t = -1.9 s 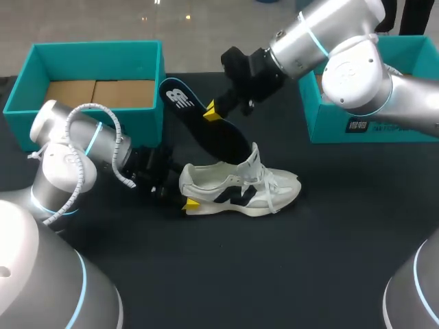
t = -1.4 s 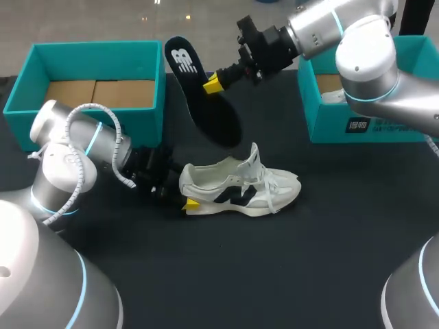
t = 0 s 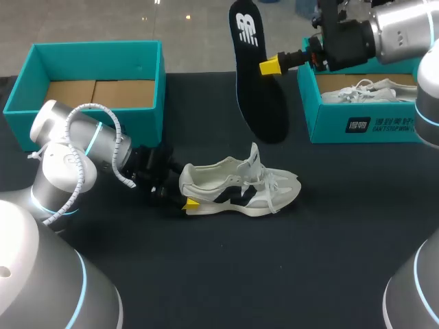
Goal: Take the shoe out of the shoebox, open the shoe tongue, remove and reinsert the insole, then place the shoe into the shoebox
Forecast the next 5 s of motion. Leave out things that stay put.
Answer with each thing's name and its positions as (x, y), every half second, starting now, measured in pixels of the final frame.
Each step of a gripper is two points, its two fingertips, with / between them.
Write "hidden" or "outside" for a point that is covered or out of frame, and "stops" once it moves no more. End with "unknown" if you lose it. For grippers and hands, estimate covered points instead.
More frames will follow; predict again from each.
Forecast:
black and blue insole: (258, 75) (263, 80) (277, 83) (304, 84) (324, 87) (316, 101) (312, 106) stops
robot's right gripper: (260, 69)/(260, 69) (268, 74)/(268, 74) (280, 75)/(280, 75) (314, 71)/(314, 71) (330, 78)/(330, 78) (322, 93)/(322, 93) (317, 98)/(317, 98) stops

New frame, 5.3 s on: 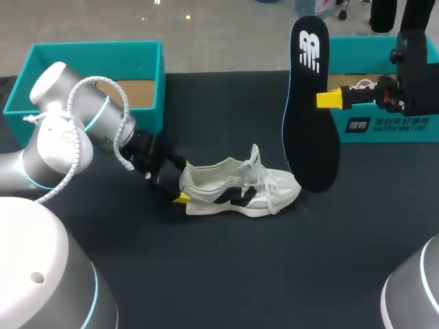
robot's left gripper: (191, 177)/(188, 201) (188, 173)/(185, 198) (185, 172)/(186, 196) (190, 166)/(191, 192) (191, 165)/(193, 191) (192, 165)/(193, 191) (193, 161)/(194, 189) (194, 160)/(194, 188) (204, 149)/(204, 176) (221, 150)/(221, 176) (231, 154)/(232, 178)

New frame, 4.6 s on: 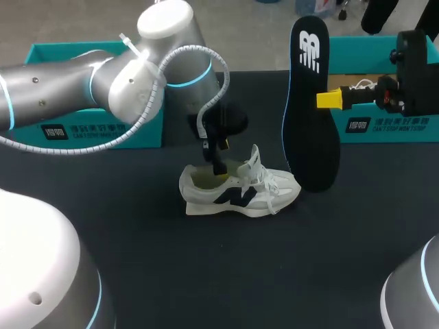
white sneaker: (239, 187) (239, 187) (239, 187) (239, 187) (240, 186) (237, 177) (225, 174) (225, 175) (229, 176) (231, 181) (236, 184)
robot's left gripper: (224, 151)/(225, 177) (233, 155)/(233, 177) (237, 167)/(237, 173) (237, 169)/(237, 170) (239, 169)/(238, 170) (233, 160)/(232, 162) (224, 157)/(222, 157) (232, 158)/(230, 158) (237, 164)/(235, 163) (240, 169)/(238, 168) (246, 175)/(245, 175)

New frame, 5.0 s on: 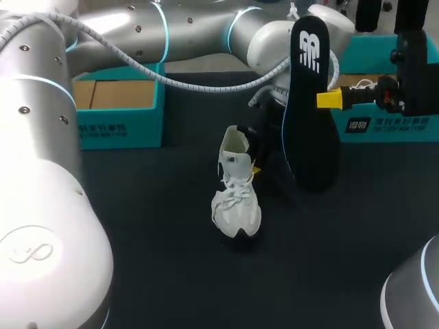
black and blue insole: (311, 109) (311, 109) (311, 109) (312, 106) (317, 90) (319, 73) (324, 67) (329, 65) (330, 61) (328, 48) (310, 37)
robot's left gripper: (246, 175)/(245, 175) (267, 168)/(247, 161) (276, 144)/(240, 136) (271, 141)/(235, 136) (280, 120)/(245, 125) (279, 100)/(246, 113) (270, 84)/(240, 102) (262, 83)/(233, 100) (261, 60)/(236, 82) (247, 38)/(232, 64) (248, 33)/(241, 63)
robot's right gripper: (317, 101)/(317, 101) (317, 101)/(317, 101) (317, 101)/(317, 101) (317, 101)/(317, 101) (327, 83)/(327, 83) (327, 59)/(327, 59) (332, 49)/(332, 49) (339, 52)/(339, 53) (341, 51)/(341, 51) (337, 35)/(337, 36) (318, 23)/(318, 24)

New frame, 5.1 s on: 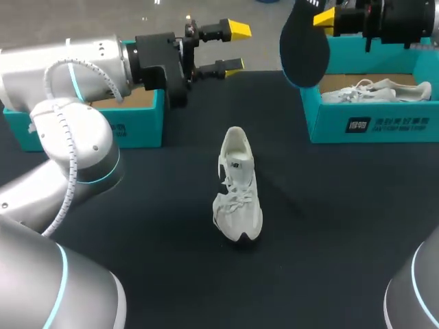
black and blue insole: (306, 36) (295, 40) (284, 44) (278, 49) (274, 52) (274, 53) (274, 53) (274, 54) (266, 61) (259, 68) (256, 70)
robot's left gripper: (248, 34)/(243, 63) (259, 33)/(256, 62) (266, 30)/(264, 60) (272, 38)/(270, 64) (274, 48)/(272, 62) (273, 52)/(272, 62) (271, 56)/(271, 59) (270, 55)/(270, 57) (264, 60)/(264, 62) (254, 74)/(254, 76) (251, 71)/(251, 73)
robot's right gripper: (313, 23)/(313, 24) (296, 24)/(296, 25) (290, 28)/(290, 29) (282, 33)/(282, 34) (278, 37)/(279, 37) (279, 38)/(279, 39) (280, 37)/(280, 38) (281, 31)/(281, 38) (301, 35)/(301, 65) (318, 53)/(318, 85) (318, 55)/(318, 86)

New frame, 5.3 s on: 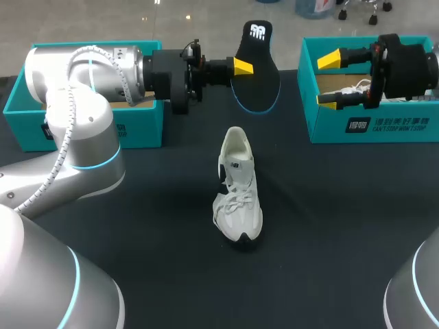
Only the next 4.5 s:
black and blue insole: (256, 70) (255, 70) (250, 73) (248, 69) (246, 67) (243, 68) (239, 73) (233, 79) (232, 83) (233, 87)
robot's left gripper: (251, 71)/(251, 73) (251, 69)/(251, 71) (245, 72)/(245, 75) (242, 68)/(241, 72) (237, 62)/(237, 65) (237, 65)/(238, 67) (230, 70)/(230, 71) (225, 71)/(225, 71) stops

